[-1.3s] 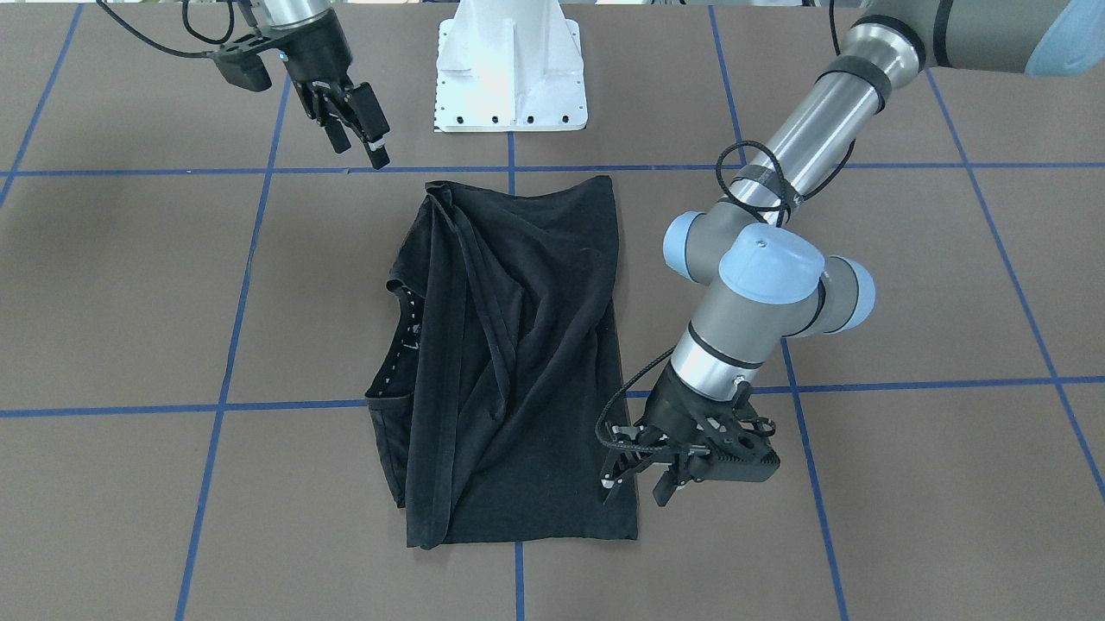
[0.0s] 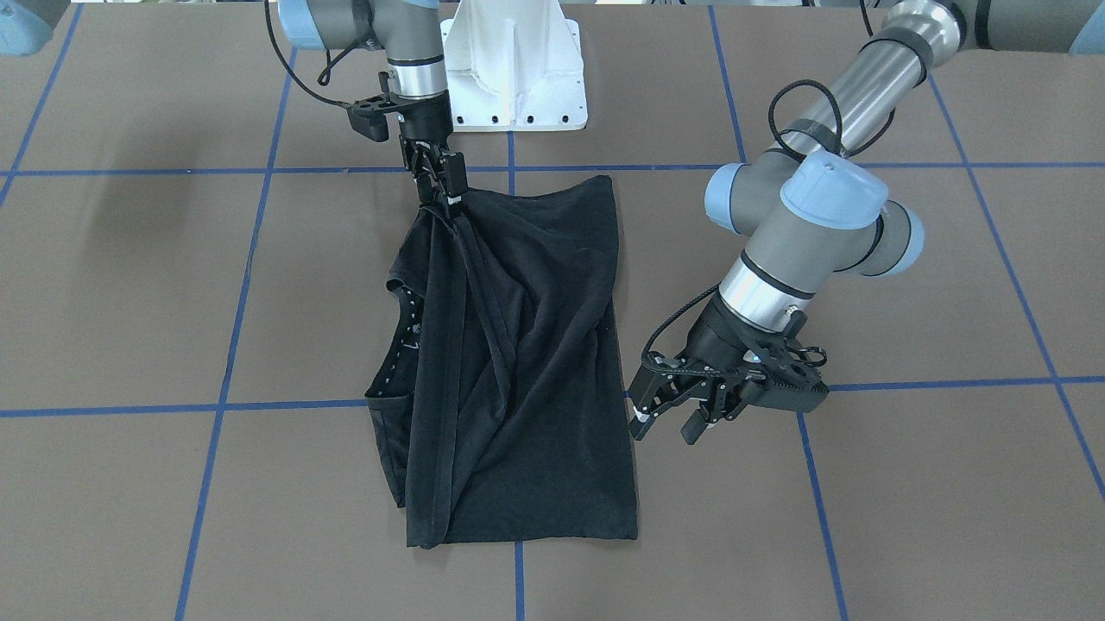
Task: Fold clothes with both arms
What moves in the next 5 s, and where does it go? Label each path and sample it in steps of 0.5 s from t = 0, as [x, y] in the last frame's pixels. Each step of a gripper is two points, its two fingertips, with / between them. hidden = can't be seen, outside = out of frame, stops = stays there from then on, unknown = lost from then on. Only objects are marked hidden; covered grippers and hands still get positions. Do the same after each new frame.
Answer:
robot's left gripper: [683, 441]/[634, 435] [685, 439]/[637, 436] [684, 439]/[637, 436] [684, 438]/[637, 436] [684, 438]/[637, 436] [690, 436]/[644, 434] [696, 429]/[650, 426] [696, 426]/[650, 423] [700, 423]/[655, 420] [710, 353]/[670, 345] [654, 233]/[622, 226]
robot's right gripper: [454, 219]/[428, 203] [447, 207]/[421, 191] [443, 206]/[418, 190] [442, 209]/[418, 194] [442, 210]/[419, 195] [441, 211]/[419, 196] [441, 215]/[419, 200] [437, 214]/[426, 207] [435, 207]/[433, 206] [430, 194]/[429, 193] [415, 188]/[413, 187]

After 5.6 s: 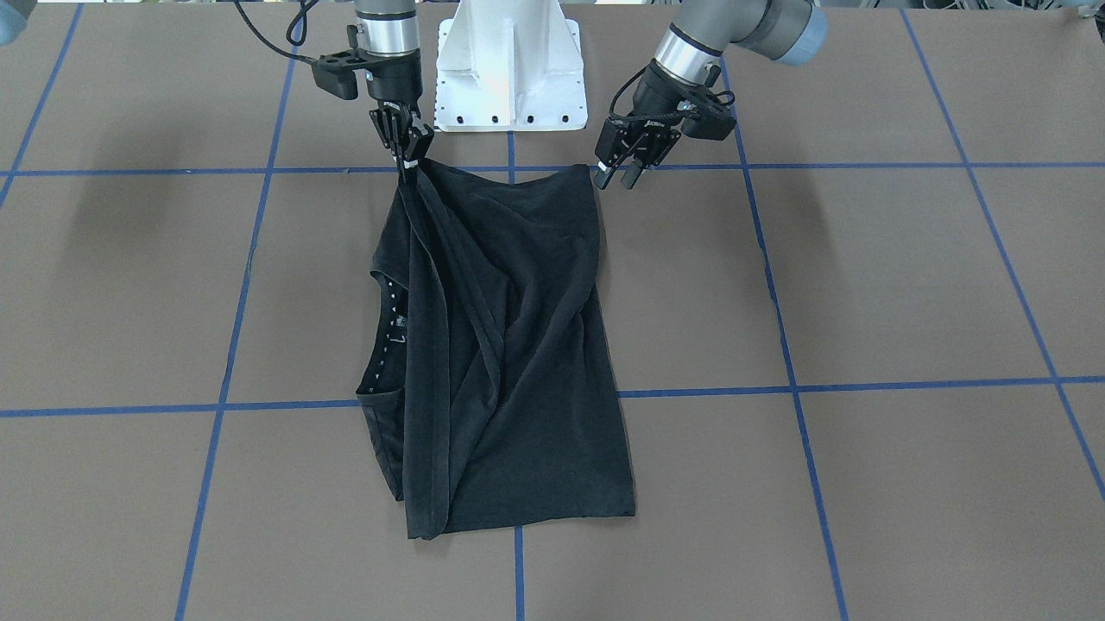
black T-shirt: [497, 352] [497, 351] [496, 349] [495, 347] [494, 344] [493, 340] [491, 332] [489, 324] [491, 357] [490, 379] [487, 395]
robot's left gripper: [623, 188]/[598, 188] [604, 179]/[583, 179] [596, 176]/[576, 176] [590, 173]/[574, 173] [585, 172]/[577, 172] [572, 144]/[571, 144] [570, 104]/[570, 104] [580, 177]/[579, 176] [602, 295]/[601, 295] [622, 425]/[621, 426] [676, 461]/[628, 471]
robot's right gripper: [410, 184]/[408, 182] [411, 182]/[409, 181] [413, 180]/[412, 179] [416, 178]/[414, 177] [416, 177]/[415, 176] [414, 166]/[413, 165] [393, 133]/[391, 132] [380, 182]/[379, 181] [393, 288]/[391, 287] [403, 409]/[401, 407] [399, 503]/[363, 475]

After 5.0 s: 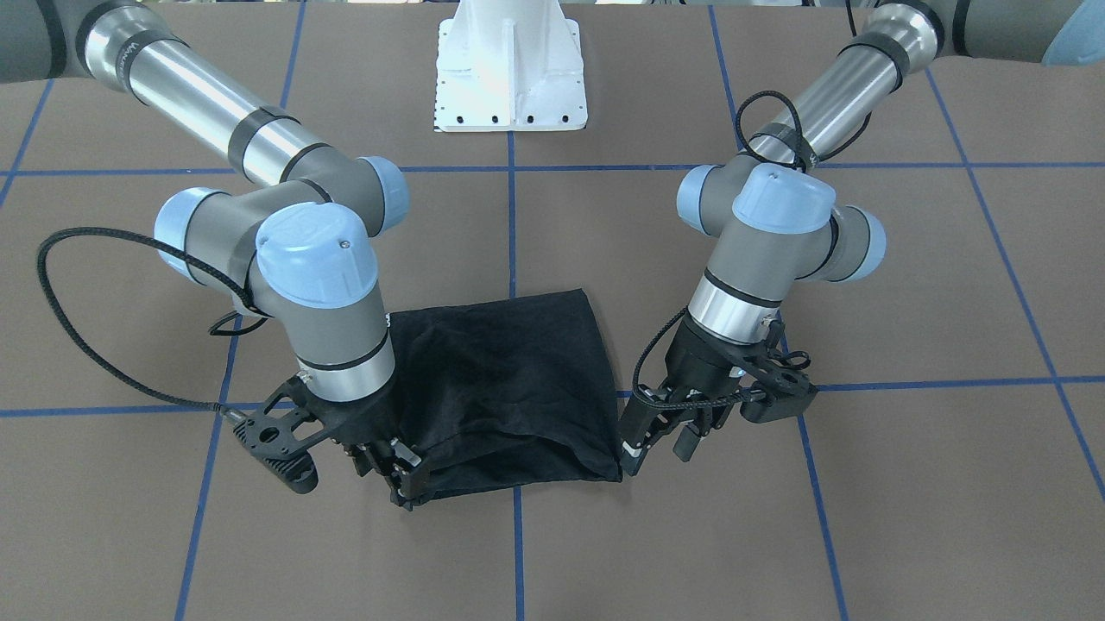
robot's left gripper: [675, 461]/[628, 472] [694, 424]/[636, 423] [830, 367]/[764, 346] [1007, 360]/[928, 332] outside/[1037, 289] outside/[1038, 257] outside/[1078, 256] outside/[1089, 258] stops
robot's right gripper: [401, 502]/[365, 474] [309, 500]/[253, 461] [108, 431]/[46, 409] outside outside outside outside outside outside outside outside

